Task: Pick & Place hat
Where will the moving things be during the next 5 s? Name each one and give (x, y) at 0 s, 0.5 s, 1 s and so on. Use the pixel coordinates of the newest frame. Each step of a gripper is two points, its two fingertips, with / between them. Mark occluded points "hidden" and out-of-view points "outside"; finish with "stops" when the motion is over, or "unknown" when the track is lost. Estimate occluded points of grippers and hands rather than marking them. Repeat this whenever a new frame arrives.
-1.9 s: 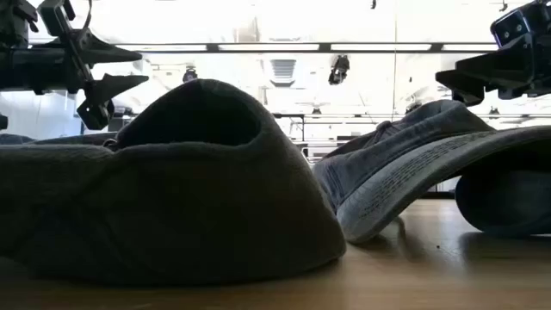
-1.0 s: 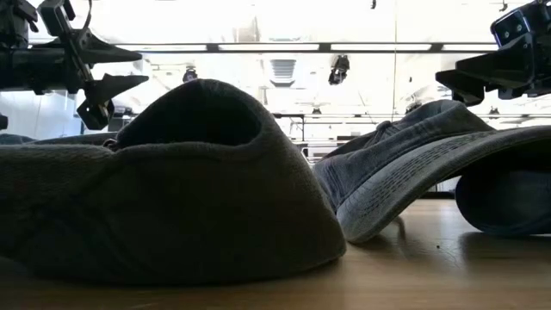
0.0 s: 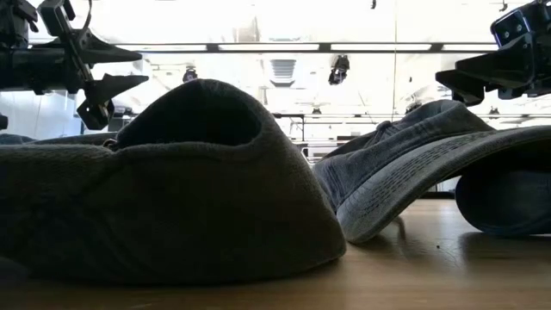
grey baseball cap: (437, 168) (437, 168) (437, 168) (437, 168) (437, 168) (437, 169) (435, 169) (430, 167) (409, 162) (352, 104) (329, 117)
robot's right gripper: (455, 68)/(437, 78) (448, 53)/(438, 80) (436, 76)/(437, 104) (436, 110)/(448, 132) (444, 106)/(450, 127) (467, 118)/(461, 141) (471, 139)/(461, 157) (442, 138)/(434, 161) (404, 141)/(403, 143) (355, 23)/(355, 23) (331, 86)/(331, 86)

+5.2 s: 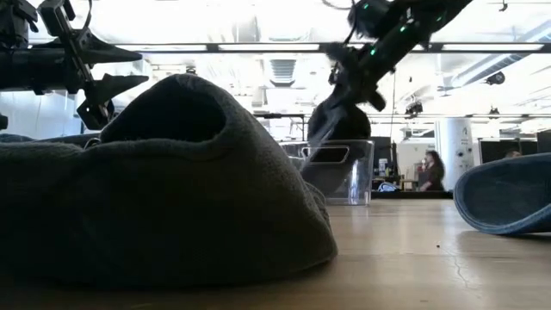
grey baseball cap: (334, 151) (336, 154) (338, 157) (339, 159) stops
dark olive-grey baseball cap: (155, 189) (155, 189) (155, 189) (155, 189) (155, 189) (153, 188) (149, 187) (153, 188) (162, 189) (230, 142) (299, 96)
robot's left gripper: (145, 81)/(141, 62) (145, 81)/(141, 62) (147, 76)/(143, 56) (142, 42)/(135, 21) (139, 49)/(132, 24) (127, 48)/(119, 21) (126, 65)/(120, 38) (124, 64)/(117, 37) (124, 64)/(117, 37) (129, 67)/(124, 41) (150, 84)/(149, 62)
robot's right gripper: (323, 114)/(323, 114) (334, 147)/(336, 149) (338, 99)/(341, 109) (326, 67)/(321, 86) (240, 131)/(240, 144) (230, 149)/(229, 157) (177, 81)/(186, 110) (128, 154)/(147, 181) (192, 140)/(192, 141) (305, 9)/(306, 9) (313, 51)/(313, 51)

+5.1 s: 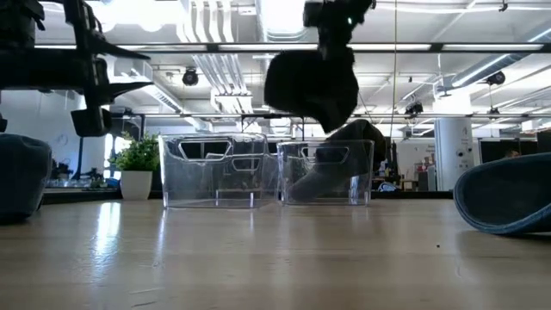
grey baseball cap: (340, 161) (343, 167) (344, 168) (352, 168) stops
dark olive-grey baseball cap: (313, 86) (328, 135) (339, 155) (346, 149) (348, 147) (353, 144) stops
blue denim baseball cap: (517, 194) (517, 194) (517, 194) (517, 194) (517, 194) (517, 194) (517, 194) (517, 194) (518, 190) (354, 73) (261, 46)
robot's left gripper: (151, 86)/(150, 64) (153, 91)/(153, 71) (153, 92)/(153, 72) (153, 83)/(153, 63) (165, 50)/(164, 29) (164, 55)/(166, 38) (177, 50)/(178, 33) (180, 61)/(181, 45) (153, 85)/(155, 70) (127, 77)/(127, 62) (80, 79)/(77, 63)
robot's right gripper: (314, 65)/(314, 64) (334, 114)/(333, 113) (367, 152)/(361, 148) (363, 135)/(354, 127) (369, 137)/(358, 126) (358, 97)/(354, 89) (472, 128)/(458, 135) (524, 163)/(498, 172) outside/(537, 212) (327, 46)/(327, 47) (237, 69)/(237, 69)

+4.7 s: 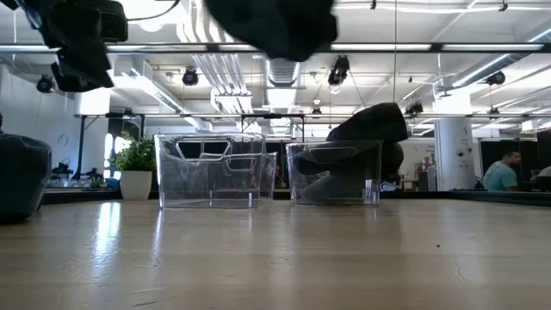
blue denim baseball cap: (272, 15) (253, 66) (234, 117) (215, 168) (214, 162) (214, 164) (216, 167) stops
blue denim baseball cap: (13, 177) (13, 177) (13, 177) (13, 177) (13, 177) (13, 177) (11, 177) (8, 176) (8, 172) (15, 136) (162, 33)
robot's left gripper: (111, 77)/(109, 63) (59, 83)/(56, 67) (60, 89)/(58, 74) (52, 85)/(50, 69) (47, 109)/(29, 98) (60, 125)/(40, 114) (64, 151)/(37, 144) (31, 138)/outside (19, 164)/outside (24, 103)/(23, 103) outside
robot's right gripper: (268, 5)/(268, 6) (232, 117)/(232, 118) (231, 110)/(232, 110) (226, 157)/(229, 159) (214, 111)/(225, 120) (226, 144)/(238, 148) (226, 130)/(237, 135) (228, 101)/(238, 108) (230, 97)/(239, 105) (260, 63)/(266, 75) (296, 50)/(308, 60)

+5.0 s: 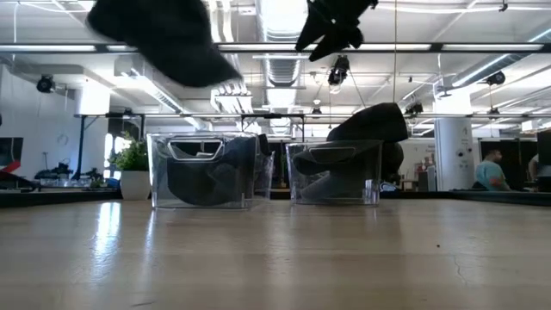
blue denim baseball cap: (215, 169) (215, 170) (210, 172) (203, 175) stops
blue denim baseball cap: (162, 33) (220, 112) (224, 131) (221, 136) (222, 145) stops
robot's left gripper: outside (232, 59)/(232, 59) (241, 126)/(241, 126) (215, 124)/(215, 124) (193, 108)/(201, 103) (176, 36)/(180, 24) (151, 53)/(156, 42) (151, 36)/(149, 18) (140, 63)/(135, 44) (137, 97)/(134, 80) (137, 80)/(128, 70)
robot's right gripper: (296, 50)/(308, 60) (310, 70)/(323, 79) (311, 77)/(324, 87) (286, 61)/(297, 78) (255, 89)/(274, 104) (298, 78)/(308, 93) (382, 48)/(389, 66) (420, 13)/(409, 44) (428, 75)/(419, 102) (428, 110)/(422, 134) (428, 110)/(422, 134)

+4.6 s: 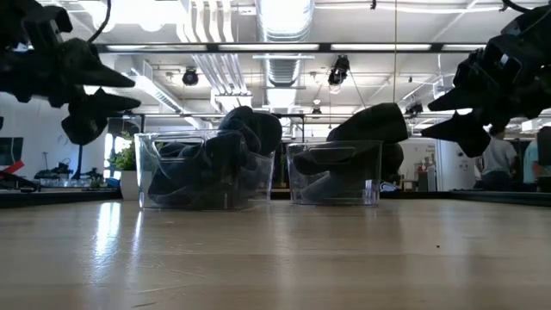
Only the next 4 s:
robot's left gripper: (135, 105)/(132, 88) (138, 83)/(130, 73) stops
robot's right gripper: (428, 110)/(422, 134) (428, 110)/(422, 134) (428, 110)/(422, 134) (431, 104)/(423, 129) (452, 57)/(430, 76) (456, 62)/(432, 78) stops

